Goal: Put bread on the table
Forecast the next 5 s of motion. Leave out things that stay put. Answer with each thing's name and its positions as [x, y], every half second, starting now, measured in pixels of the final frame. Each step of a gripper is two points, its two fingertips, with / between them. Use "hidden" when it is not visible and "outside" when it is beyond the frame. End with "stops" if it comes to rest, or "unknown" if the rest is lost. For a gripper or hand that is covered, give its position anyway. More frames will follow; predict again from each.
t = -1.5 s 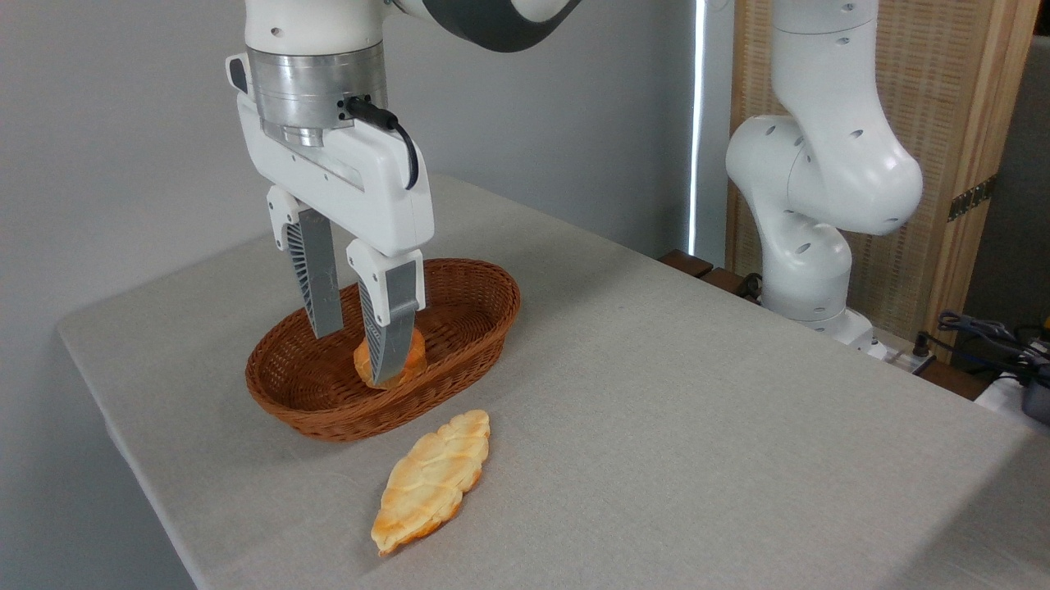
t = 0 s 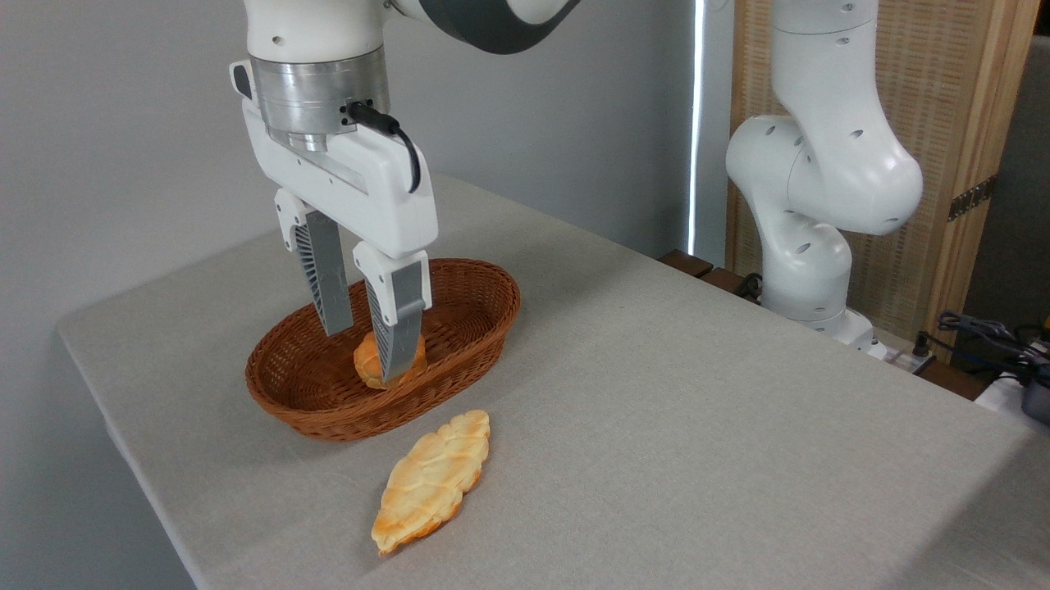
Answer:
round orange bread roll: [390, 356] [390, 356] [389, 353] [386, 349] [384, 344] [376, 328] [369, 313] [404, 302] [474, 355] [565, 395] [669, 425]
robot gripper: [395, 379]/[340, 331] [380, 345]/[360, 323] [376, 341]/[370, 323] [379, 357]/[374, 330] [382, 374]/[377, 336] [375, 354]/[371, 322] [369, 334]/[365, 307] [405, 320]/[397, 293] [477, 377]/[467, 345] [491, 389]/[473, 351] [466, 370]/[434, 327]

